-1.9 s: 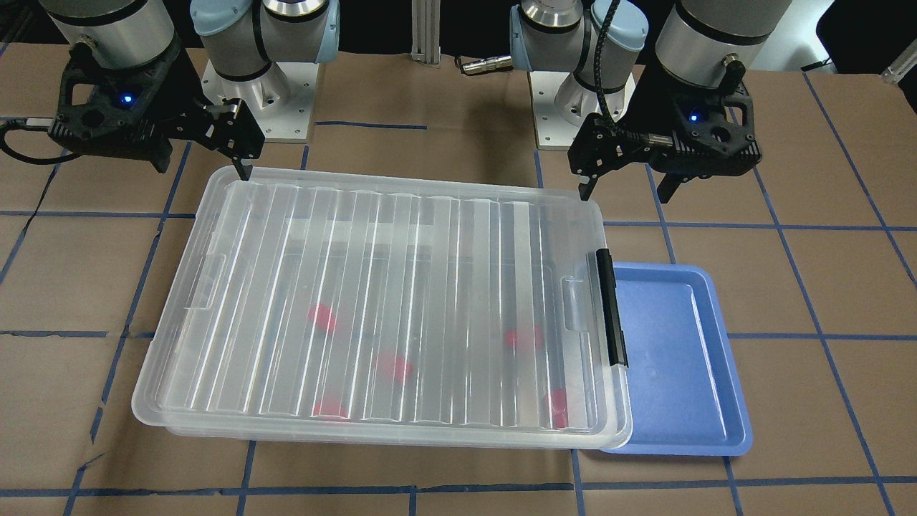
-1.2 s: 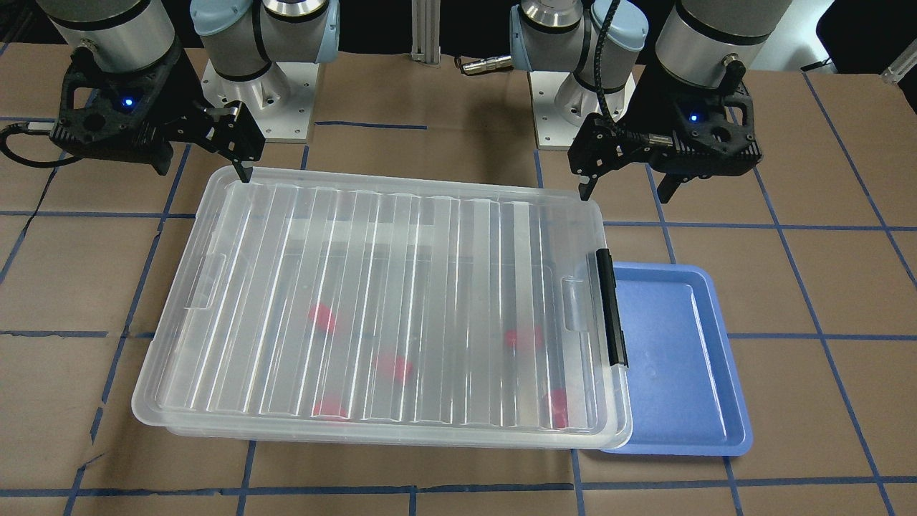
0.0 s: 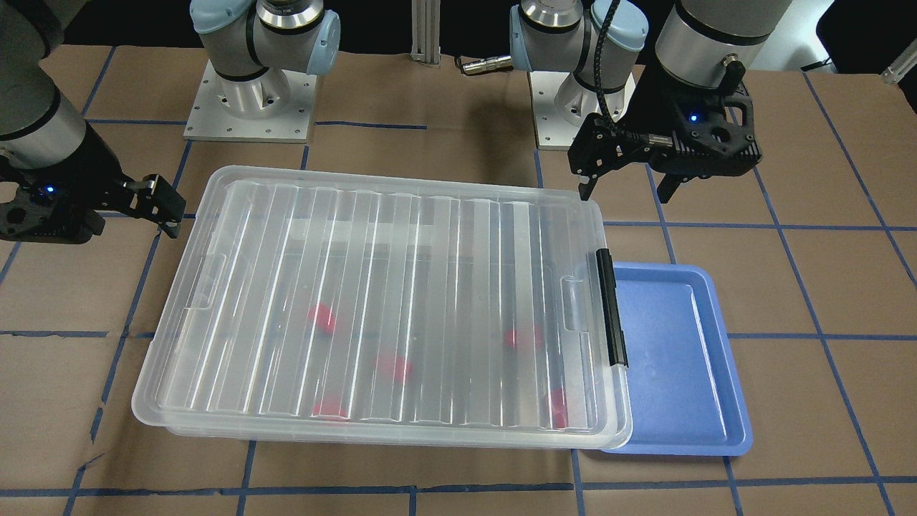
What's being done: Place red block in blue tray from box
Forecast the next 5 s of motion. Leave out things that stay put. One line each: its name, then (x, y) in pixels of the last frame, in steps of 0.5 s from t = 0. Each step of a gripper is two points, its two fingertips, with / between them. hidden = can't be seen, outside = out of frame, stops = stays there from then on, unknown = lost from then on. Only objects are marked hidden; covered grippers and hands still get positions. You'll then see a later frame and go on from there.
clear ribbed plastic lid: (390, 298) (390, 298) (390, 298) (380, 298) (365, 297) (349, 297) (326, 295) (303, 294) (292, 293) (280, 291) (266, 290)
robot's right gripper: (176, 231)/(106, 228) (193, 243)/(130, 240) (204, 246)/(143, 244) (204, 248)/(143, 246) (189, 251)/(127, 251) (166, 252)/(103, 252) (148, 252)/(85, 252) (125, 250)/(61, 248) (113, 249)/(49, 247) (103, 248)/(39, 246) (85, 246)/(22, 242)

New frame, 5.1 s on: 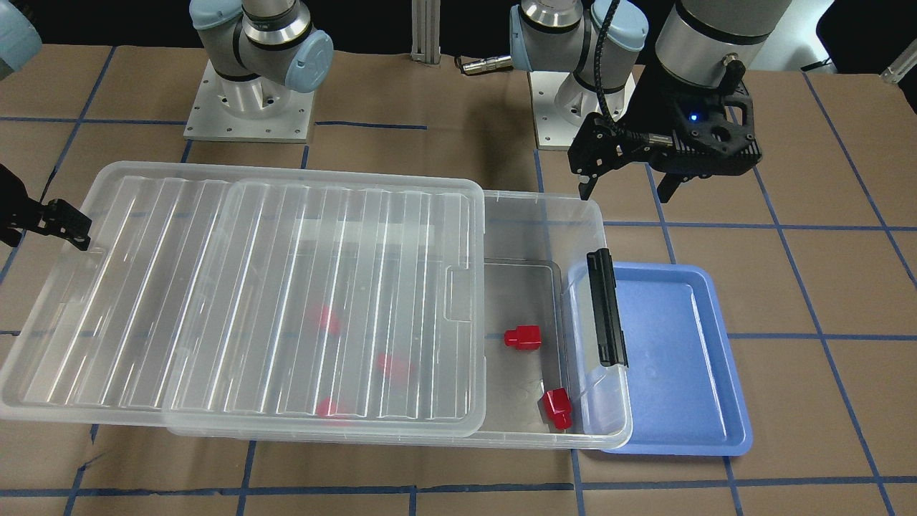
clear ribbed plastic lid: (264, 290) (245, 288) (235, 288) stops
red block: (523, 338) (523, 338) (523, 338) (523, 338) (523, 338) (523, 338) (523, 338) (523, 338) (525, 335) (527, 333) (539, 304)
robot's left gripper: (657, 197)/(586, 195) (657, 197)/(586, 194) (655, 198)/(584, 194) (632, 227)/(563, 208) (598, 289)/(557, 237) (553, 336)/(539, 283) (533, 354)/(527, 305) (529, 368)/(524, 320) (525, 363)/(522, 329) (529, 346)/(527, 326) (543, 321)/(540, 298)
robot's right gripper: (83, 245)/(20, 241) (65, 240)/(2, 235) (57, 238)/outside (42, 233)/outside (40, 213)/outside (116, 186)/(43, 167) (222, 171)/(151, 153) (254, 171)/(184, 153) (241, 172)/(169, 157) stops

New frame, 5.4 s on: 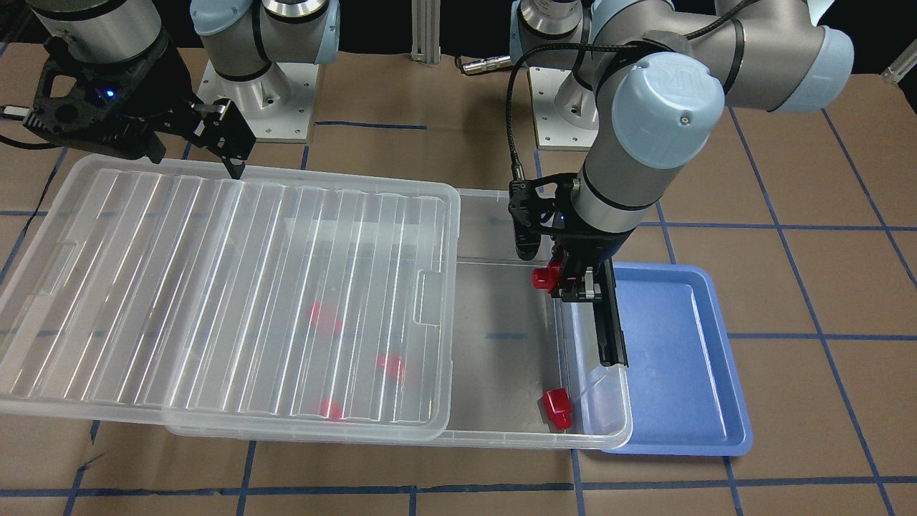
clear ribbed plastic lid: (232, 288) (232, 288) (232, 288) (232, 288) (232, 288) (232, 288) (232, 288) (233, 288) (235, 289) (238, 289) (251, 290)
red block: (550, 278) (641, 290) (675, 306) (676, 325) (676, 340) (668, 346) (661, 352) (655, 357) stops
robot's left gripper: (558, 294)/(555, 272) (639, 304)/(631, 281) (716, 312)/(709, 290) (706, 328)/(700, 307) (670, 357)/(666, 337) (662, 373)/(655, 340) (673, 375)/(663, 324) (694, 315)/(683, 260) (691, 229)/(681, 171) (677, 206)/(651, 149) (661, 190)/(608, 147)
robot's right gripper: (237, 172)/(164, 158) (237, 174)/(165, 159) (212, 180)/(139, 167) (92, 197)/(18, 188) (20, 227)/outside (1, 242)/outside outside (14, 233)/outside (29, 236)/outside (35, 237)/outside (47, 242)/outside

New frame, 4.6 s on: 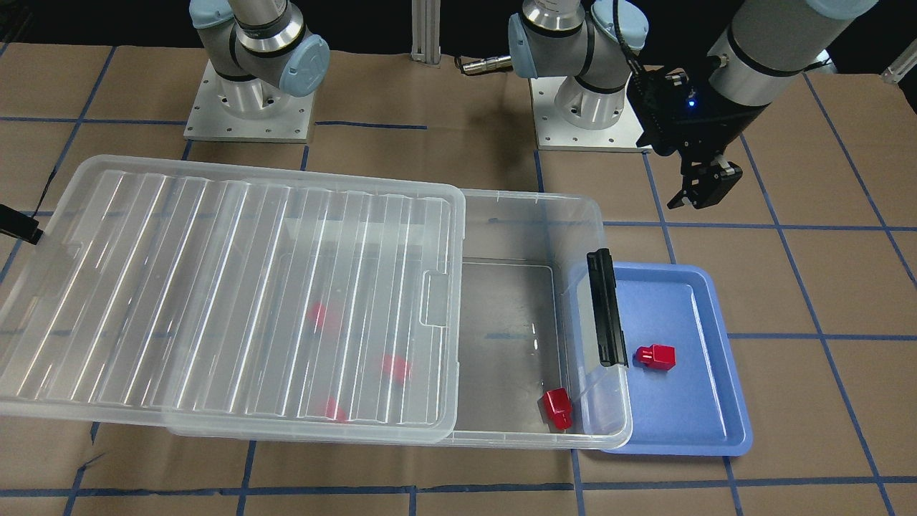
clear ribbed plastic lid: (238, 290) (252, 290) (267, 291) (282, 292) (298, 293) (314, 294) (330, 295) (344, 294) (358, 294) (373, 296) (386, 297)
robot's left gripper: (673, 204)/(645, 148) (662, 187)/(605, 148) (659, 175)/(589, 168) (657, 174)/(588, 173) stops
robot's right gripper: (37, 238)/outside (50, 242)/outside (72, 241)/(15, 228) (84, 242)/(27, 230) (99, 245)/(42, 233) (109, 245)/(53, 234) (125, 246)/(69, 235) (143, 245)/(86, 234) (153, 243)/(98, 231) (171, 241)/(117, 230) (183, 241)/(129, 229)

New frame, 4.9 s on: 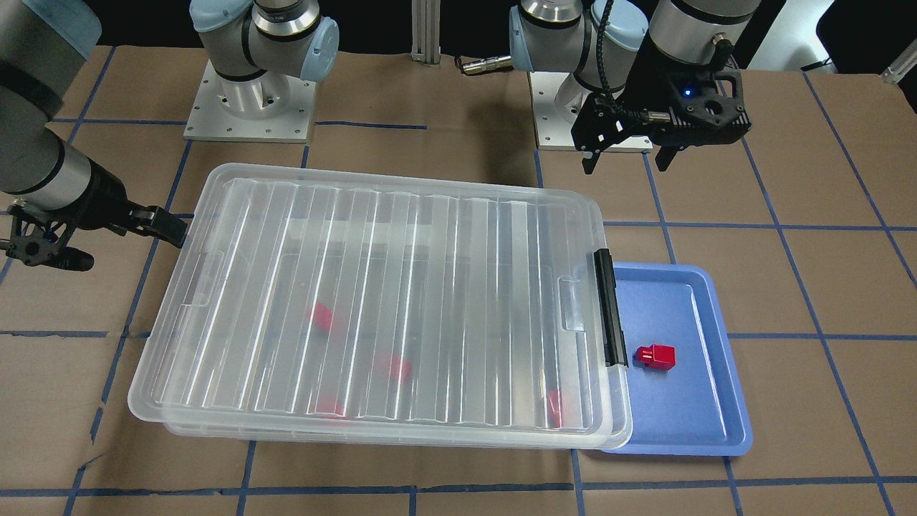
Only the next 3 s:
robot's right gripper: (183, 241)/(129, 230) (184, 241)/(130, 229) (173, 240)/(116, 228) (180, 224)/(117, 210) (242, 195)/(172, 180) (251, 182)/(178, 171) (248, 178)/(175, 168)

